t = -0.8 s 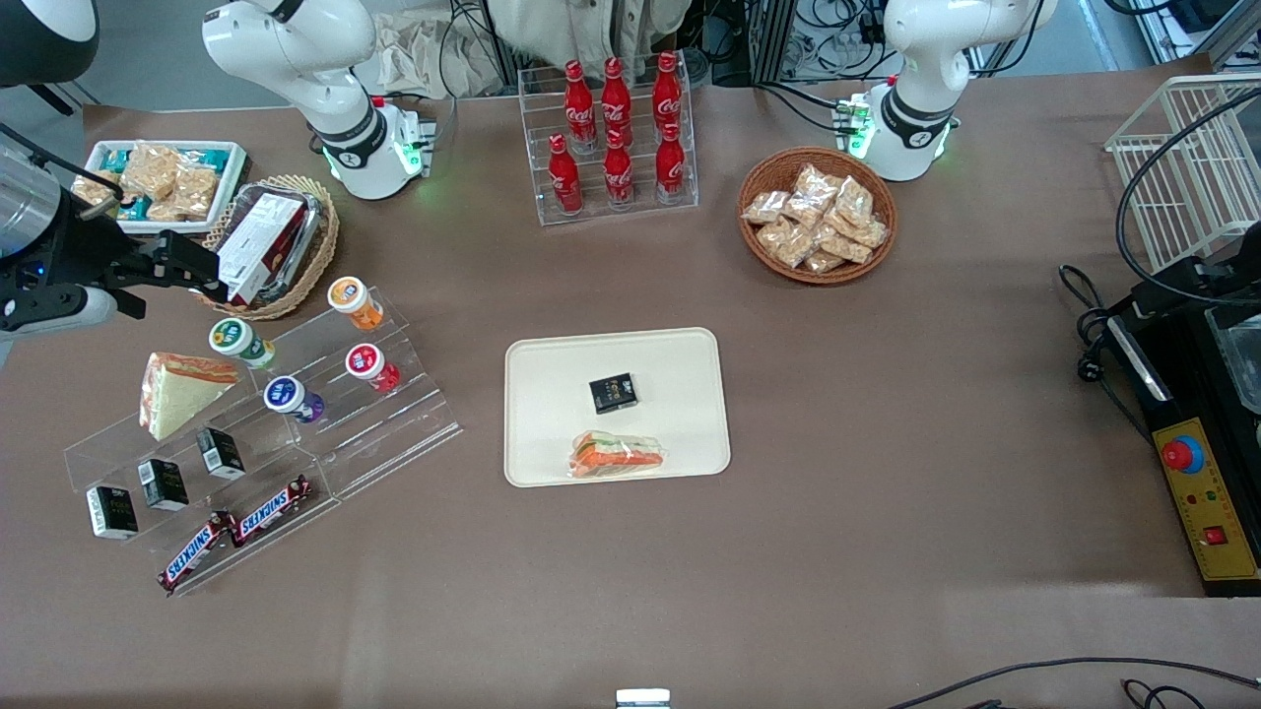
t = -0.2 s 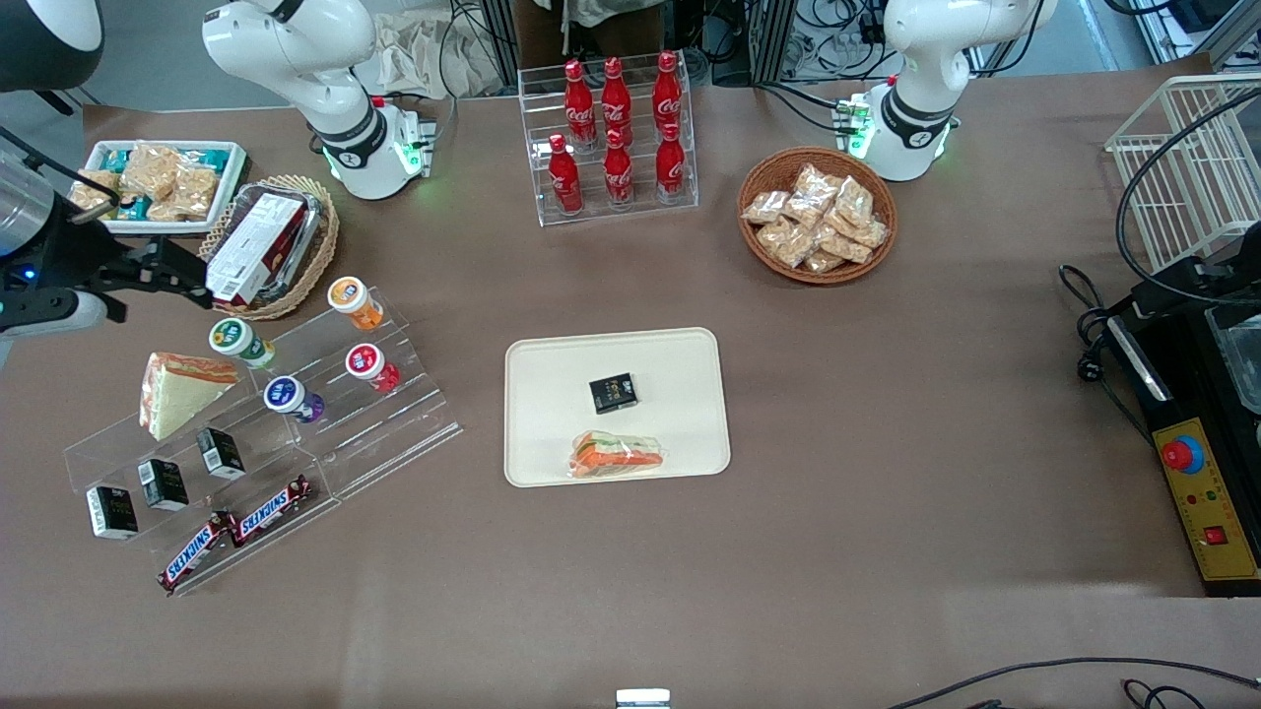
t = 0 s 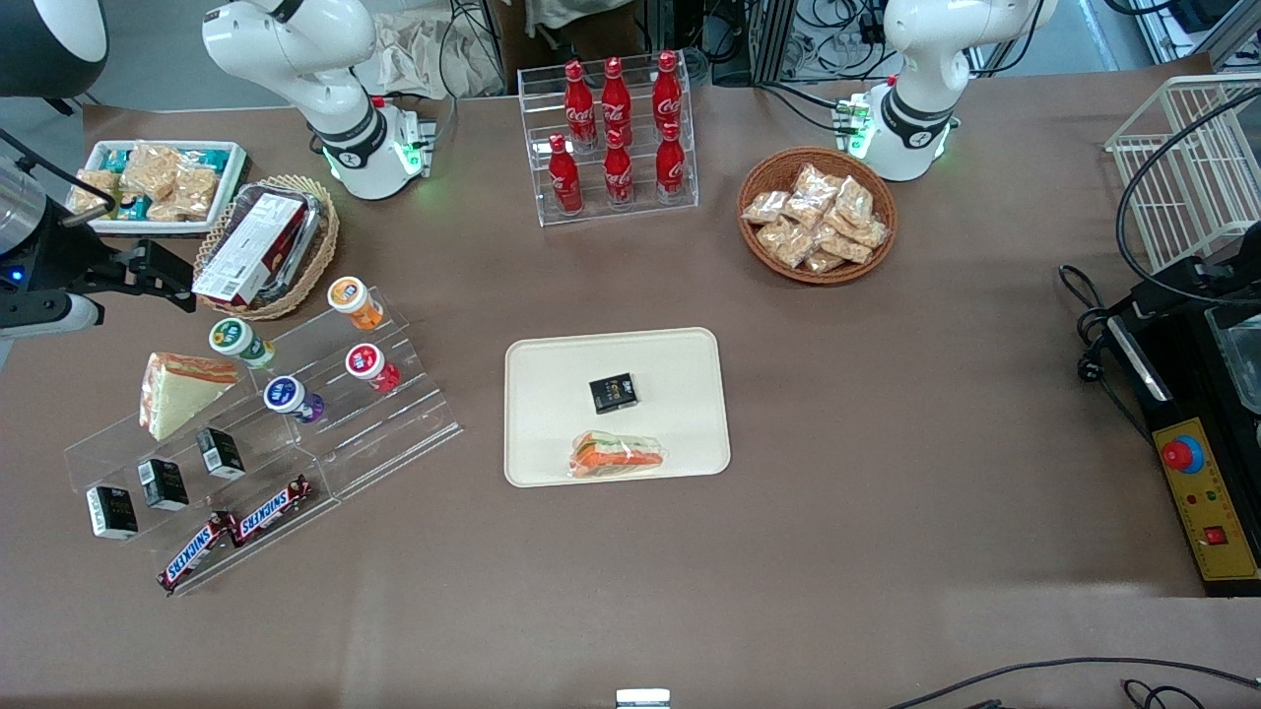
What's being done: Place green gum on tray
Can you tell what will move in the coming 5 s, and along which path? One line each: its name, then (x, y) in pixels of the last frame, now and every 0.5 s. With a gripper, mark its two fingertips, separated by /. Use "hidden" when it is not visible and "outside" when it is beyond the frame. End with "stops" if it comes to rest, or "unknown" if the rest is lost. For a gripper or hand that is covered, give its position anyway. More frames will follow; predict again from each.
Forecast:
gripper: (109, 316)/(192, 304) (126, 324)/(200, 315) (164, 320)/(227, 311) (209, 333)/(266, 325) (212, 334)/(264, 328) (227, 335)/(257, 331) (222, 335)/(264, 330) (154, 304)/(218, 295) (89, 234)/(164, 222) (92, 272)/(165, 258) (158, 330)/(220, 321)

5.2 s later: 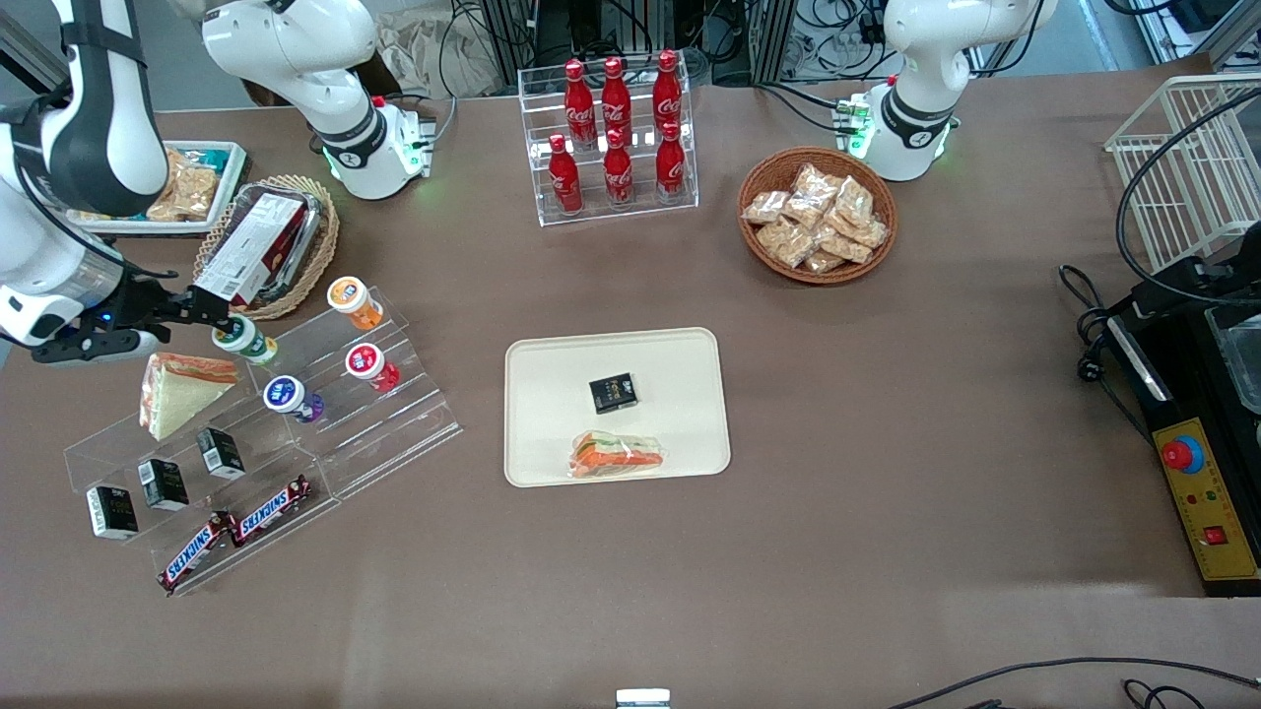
green gum bottle: (244, 339) (244, 339) (244, 339) (244, 339) (237, 307) (228, 267) (302, 245) (482, 288) (525, 352) (530, 368) (530, 372)
gripper: (171, 337)/(229, 328) (193, 331)/(248, 323) (208, 333)/(262, 326) (226, 333)/(259, 329) (218, 335)/(252, 331) (165, 276)/(207, 270) (286, 216)/(330, 216) (464, 263)/(503, 271) (512, 336)/(543, 345) (520, 355)/(549, 364) (510, 355)/(555, 371)

